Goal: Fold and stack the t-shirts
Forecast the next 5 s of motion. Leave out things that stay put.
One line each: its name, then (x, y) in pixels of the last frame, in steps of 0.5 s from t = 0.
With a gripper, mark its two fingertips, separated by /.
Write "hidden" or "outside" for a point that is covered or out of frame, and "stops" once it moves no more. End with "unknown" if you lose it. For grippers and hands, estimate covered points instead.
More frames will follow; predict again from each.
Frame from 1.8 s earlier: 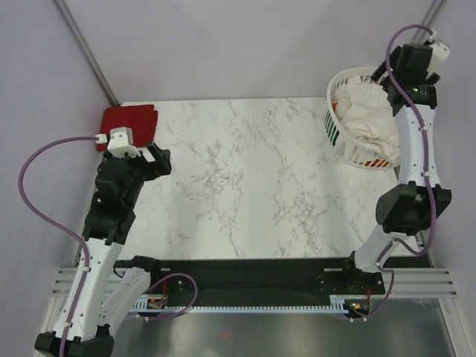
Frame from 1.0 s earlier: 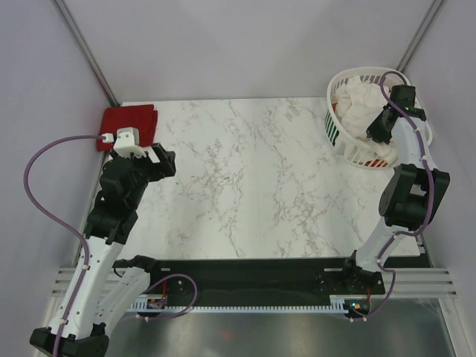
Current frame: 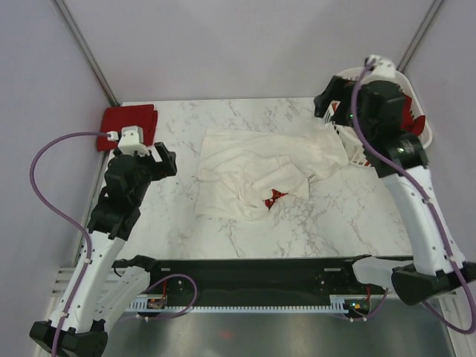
white t-shirt with red Coca-Cola print: (260, 170) (260, 170) (260, 170) (253, 170) (231, 173) (219, 174) (219, 174) (219, 174) (222, 173) (224, 174) (225, 175)
robot's left gripper: (148, 156)/(174, 152) (183, 189)/(207, 185) (190, 211)/(211, 205) (192, 201)/(192, 201) (139, 183)/(139, 183) (144, 191)/(144, 191) (145, 191)/(145, 191) (145, 191)/(145, 191) (144, 191)/(144, 191) (129, 181)/(146, 168) (192, 148)/(206, 143)
robot's right gripper: (317, 98)/(346, 103) (305, 148)/(331, 152) (300, 155)/(325, 159) (300, 156)/(325, 160) (283, 166)/(307, 168) (241, 150)/(259, 148) (244, 156)/(253, 154) (254, 152)/(254, 152) (311, 110)/(311, 110) (323, 130)/(323, 130) (324, 130)/(324, 130)

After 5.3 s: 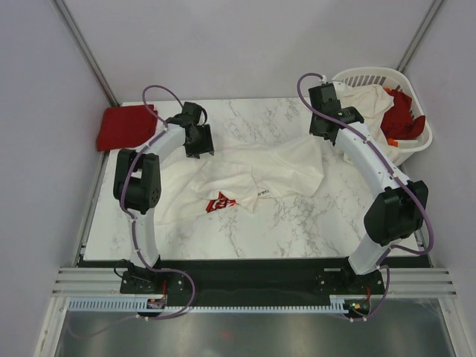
white t-shirt with red Coca-Cola print: (225, 176) (225, 176) (223, 168) (212, 133) (227, 165) (219, 215) (225, 221) (224, 221) (221, 220) (219, 217) (219, 217)
robot's left gripper: (201, 157)/(213, 154) (208, 162)/(212, 161) (210, 161)/(210, 161) (131, 80)/(131, 80) (91, 111)/(91, 111) (163, 153)/(163, 153) (195, 164)/(195, 164) (198, 164)/(198, 164) (199, 151)/(199, 151) stops
robot's right gripper: (321, 130)/(321, 130) (320, 131)/(320, 131) (320, 131)/(320, 131) (339, 102)/(339, 102) (353, 90)/(354, 91) (324, 114)/(347, 126) (237, 170)/(256, 166) (212, 180)/(227, 177) (217, 167)/(220, 182) (209, 158)/(208, 172) (208, 157)/(203, 171)

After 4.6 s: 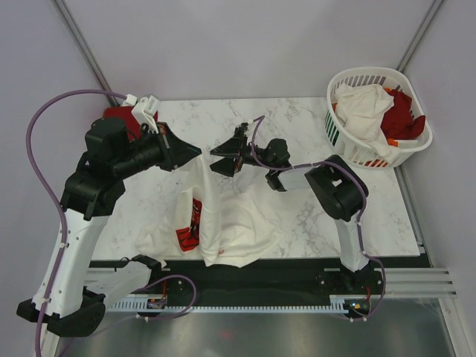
white t-shirt with red Coca-Cola print: (219, 217) (219, 217) (219, 216) (219, 216) (220, 215) (224, 209) (253, 191) (266, 185) stops
robot's left gripper: (200, 149)/(200, 149) (200, 146)/(200, 146) (199, 141)/(199, 141) (196, 140)/(196, 140) (197, 141)/(197, 141) (199, 143)/(199, 143) (186, 180)/(208, 174) (198, 183)/(212, 179) (207, 179)/(219, 176) (213, 181)/(216, 180) (214, 168)/(214, 168)
robot's right gripper: (210, 154)/(208, 169) (207, 161)/(203, 173) (204, 173)/(204, 173) (209, 159)/(212, 153) (204, 173)/(218, 163) (215, 157)/(215, 157) (287, 122)/(287, 122) (287, 135)/(287, 135) (287, 140)/(287, 140) (288, 140)/(288, 140) (292, 135)/(292, 135)

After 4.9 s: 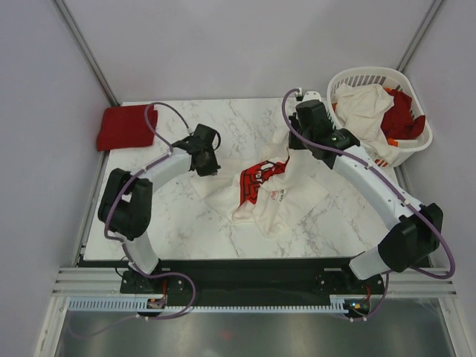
white t-shirt with red Coca-Cola print: (265, 184) (253, 175) (242, 165) (237, 162) (242, 158) (242, 159) (242, 160) (242, 160) (242, 160) (242, 164) (243, 170)
robot's left gripper: (215, 172)/(215, 172) (103, 116)/(103, 116) (103, 108)/(103, 108) (141, 79)/(141, 79) (142, 122)/(161, 114) (168, 188)/(188, 179) (172, 199)/(191, 187) (180, 195)/(180, 195) (180, 196)/(180, 196) (171, 203)/(171, 203) (163, 212)/(175, 203)
robot's right gripper: (292, 138)/(292, 138) (346, 103)/(346, 103) (356, 77)/(356, 77) (263, 61)/(290, 60) (298, 95)/(323, 96) (277, 128)/(300, 130) (269, 132)/(289, 135) (272, 132)/(286, 135) (276, 132)/(278, 133) (301, 127)/(301, 127) (302, 127)/(321, 131)

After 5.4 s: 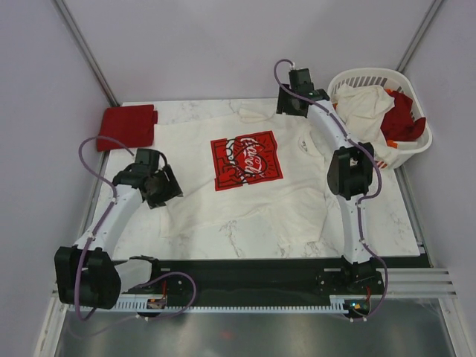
robot's left gripper: (166, 203)/(181, 195) (188, 205)/(201, 200) (188, 206)/(201, 200) (191, 211)/(203, 205) (190, 220)/(202, 214) (184, 201)/(203, 193) (182, 236)/(198, 224) (175, 241)/(187, 227) (181, 230)/(181, 230) (178, 209)/(178, 209) (178, 209)/(178, 209)
robot's right gripper: (279, 112)/(294, 113) (250, 113)/(257, 113) (253, 117)/(261, 118) (260, 102)/(272, 106) (272, 79)/(288, 84) (299, 113)/(322, 123) (311, 181)/(332, 194) (298, 189)/(319, 202) (295, 190)/(314, 202) (315, 205)/(331, 217) (318, 228)/(324, 233)

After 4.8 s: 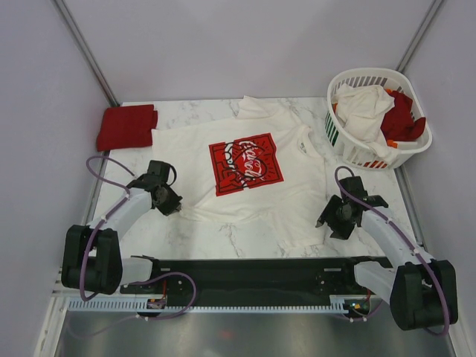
robot's left gripper: (178, 208)/(178, 208) (178, 207)/(178, 207) (176, 208)/(176, 208) (176, 209)/(176, 209) (177, 205)/(177, 205) (170, 201)/(170, 201) (174, 224)/(174, 224) (179, 220)/(179, 220) (174, 200)/(174, 200) (170, 194)/(170, 194) (164, 187)/(167, 185)
robot's right gripper: (316, 225)/(330, 235) (312, 227)/(323, 235) (316, 220)/(329, 228) (315, 230)/(326, 238) (317, 214)/(317, 214) (332, 186)/(332, 186) (334, 214)/(334, 214) (311, 188)/(311, 188) (299, 153)/(299, 153) (294, 154)/(294, 154) (295, 141)/(296, 142)

